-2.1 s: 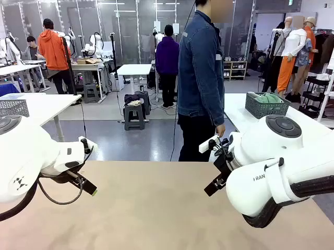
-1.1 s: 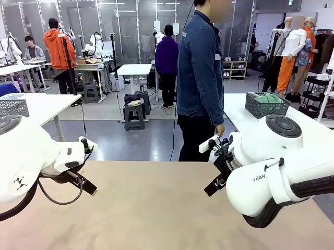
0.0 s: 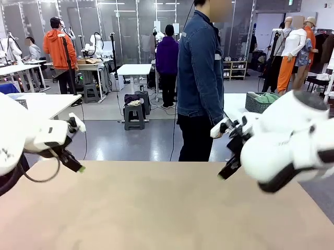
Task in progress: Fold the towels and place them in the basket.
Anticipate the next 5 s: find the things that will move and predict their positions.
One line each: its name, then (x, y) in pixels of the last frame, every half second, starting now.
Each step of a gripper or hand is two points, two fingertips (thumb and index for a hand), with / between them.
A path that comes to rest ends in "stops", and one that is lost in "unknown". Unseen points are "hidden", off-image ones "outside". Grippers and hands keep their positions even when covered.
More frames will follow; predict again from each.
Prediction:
hand on the left: (222, 134)/(218, 138) (222, 135)/(216, 138) (222, 135)/(216, 138) (222, 134)/(216, 137) (221, 133)/(215, 137) (219, 132)/(213, 135) (217, 130)/(211, 134) (217, 131)/(211, 134) (221, 136)/(214, 139) (231, 132)/(226, 136) (251, 113)/(248, 119)
robot's left gripper: (82, 170)/(70, 156) (57, 147)/(58, 131) (43, 150)/(51, 133) (43, 149)/(50, 132) (37, 144)/(46, 128) (22, 128)/(36, 116) (14, 117)/(28, 109) (6, 111)/(19, 104) (1, 107)/(14, 101) stops
robot's right gripper: (235, 162)/(221, 176) (267, 131)/(266, 149) (273, 129)/(278, 148) (275, 128)/(280, 147) (278, 126)/(284, 144) (293, 111)/(303, 122) (301, 107)/(313, 116) (301, 107)/(314, 114) (311, 105)/(323, 112) stops

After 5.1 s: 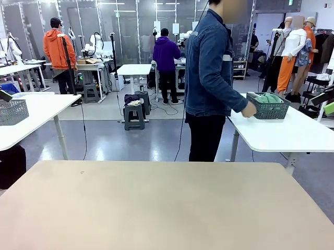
dark gray perforated basket: (267, 106) (267, 106) (267, 104) (265, 91) (267, 78) (268, 70) (269, 84) (270, 99) (284, 110) (300, 120) (310, 126)
green towel: (268, 101) (268, 101) (268, 99) (266, 89) (259, 90) (254, 91) (255, 95) (256, 98) stops
hand on the left: (255, 109)/(253, 115) (273, 96)/(272, 103) (274, 96)/(275, 105) (276, 83)/(277, 91) (275, 73)/(277, 78) (274, 67)/(277, 71) (275, 78)/(278, 83) (276, 89)/(280, 95) (252, 108)/(254, 114) (222, 128)/(220, 134) (209, 141)/(205, 146)
hand on the right: outside (249, 84)/(254, 86) outside outside outside outside outside outside outside outside (271, 106)/(280, 106)
robot's left gripper: (0, 107)/(13, 101) outside/(12, 99) outside/(12, 95) outside/(13, 96) outside/(13, 96) outside/(12, 95) outside/(12, 95) outside/(8, 99) outside/(8, 100) outside/(8, 97) outside/(8, 96)
robot's right gripper: (312, 105)/(324, 112) (310, 99)/(321, 106) (310, 95)/(322, 103) stops

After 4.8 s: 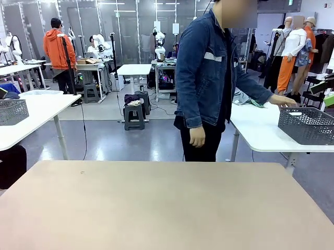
light blue towel: (241, 97) (241, 97) (241, 97) (241, 97) (241, 97) (241, 97) (240, 95) (236, 95) (215, 110) (176, 129) (161, 132)
hand on the left: (204, 141)/(200, 146) (218, 141)/(213, 146) (226, 137)/(221, 141) (230, 124)/(225, 129) (230, 109)/(227, 114) (231, 102)/(228, 108) (230, 102)/(228, 108) (225, 96)/(224, 102) (202, 93)/(203, 98) (155, 117)/(156, 123) (132, 108)/(129, 115)
hand on the right: (286, 106)/(296, 105) (249, 107)/(255, 107) outside outside (232, 90)/(236, 89) (234, 89)/(238, 88) (236, 81)/(241, 79) (230, 70)/(233, 70) (214, 74)/(215, 78) (202, 98)/(204, 101) (192, 104)/(192, 108)

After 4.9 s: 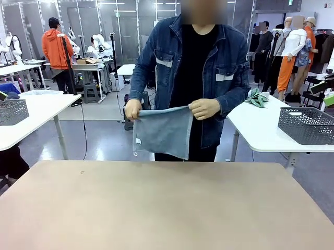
light blue towel: (163, 131) (152, 137) (151, 172) (149, 207) stops
hand on the left: (139, 110)/(135, 117) (106, 97)/(104, 108) (113, 136)/(114, 145) (121, 174)/(123, 181) (144, 158)/(146, 165) (167, 142)/(169, 148) (195, 135)/(194, 143) (224, 125)/(222, 131) outside (256, 114)/(253, 120) outside
hand on the right: (190, 105)/(190, 109) (200, 97)/(196, 107) (195, 135)/(194, 144) (190, 173)/(192, 181) (198, 160)/(202, 166) (206, 147)/(213, 151) (212, 132)/(217, 135) (223, 111)/(226, 112) outside outside outside
robot's left gripper: outside/(8, 100) outside/(8, 100) outside/(8, 100) outside/(8, 100) outside/(8, 100) outside/(8, 100) outside/(16, 97) (46, 121)/(61, 111) (43, 159)/(56, 144) (42, 162)/(55, 147) (45, 175)/(61, 158)
robot's right gripper: (311, 93)/(323, 103) (311, 93)/(323, 103) (311, 93)/(323, 103) (311, 93)/(323, 103) (311, 93)/(323, 103) (311, 93)/(323, 103) (301, 93)/(313, 103) (246, 95)/(248, 106) (234, 135)/(230, 150) (232, 137)/(229, 152) (228, 143)/(225, 161)

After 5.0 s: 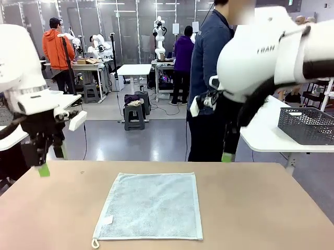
green towel: hidden (254, 72) (249, 87) (244, 106) (243, 107) (241, 103) (257, 96) (278, 89) (263, 109) (251, 114) (248, 111)
hand on the left: outside (257, 77)/(258, 81) (256, 81)/(257, 86) (253, 89)/(253, 95) (256, 98)/(254, 105) (260, 96)/(259, 104) (267, 88)/(267, 95) (274, 78)/(275, 84) (253, 107)/(251, 113) (243, 108)/(240, 115) (260, 101)/(259, 107)
hand on the right: outside (248, 56)/(251, 52) (249, 68)/(252, 65) (248, 84)/(252, 83) outside (237, 81)/(241, 82) (245, 76)/(248, 77) (254, 71)/(258, 71) outside outside outside
robot's left gripper: (45, 175)/(61, 158) (42, 230)/(63, 203) (75, 234)/(90, 206) (86, 246)/(97, 219) (86, 246)/(97, 219) (88, 243)/(98, 216) outside/(98, 224) outside/(98, 229) outside/(99, 233) outside/(100, 233) (94, 248)/(99, 235)
robot's right gripper: (228, 143)/(225, 161) (218, 188)/(219, 214) (204, 207)/(204, 235) (199, 220)/(197, 248) (199, 220)/(197, 249) (199, 223)/outside (199, 225)/outside (199, 227)/outside (200, 231)/outside (199, 232)/outside (199, 234)/outside

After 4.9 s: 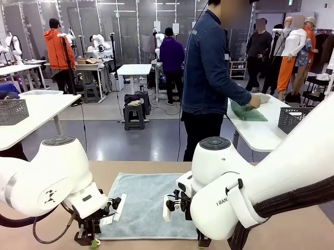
light blue towel: (151, 207) (151, 207) (151, 207) (151, 207) (151, 205) (151, 201) (151, 198) (151, 196) (152, 195) (152, 193) (152, 192)
hand on the left: (259, 99)/(258, 106) (264, 106)/(263, 112) (266, 111)/(268, 116) (258, 111)/(258, 116) outside outside outside outside outside (258, 113)/(255, 119) outside
robot's left gripper: (94, 248)/(99, 235) (95, 246)/(98, 236) (97, 240)/(97, 239) (97, 240)/(97, 239) (97, 240)/(97, 238) (99, 224)/(100, 222) (104, 206)/(104, 204) (103, 201)/(104, 199) (103, 201)/(104, 199) (107, 187)/(108, 185) (109, 177)/(110, 175)
robot's right gripper: (199, 234)/outside (199, 236)/(200, 248) (199, 241)/(199, 242) (198, 241)/(198, 242) (199, 240)/(199, 242) (199, 225)/(199, 226) (198, 209)/(198, 210) (198, 208)/(199, 209) (198, 208)/(198, 209) (198, 194)/(198, 195) (196, 181)/(196, 182)

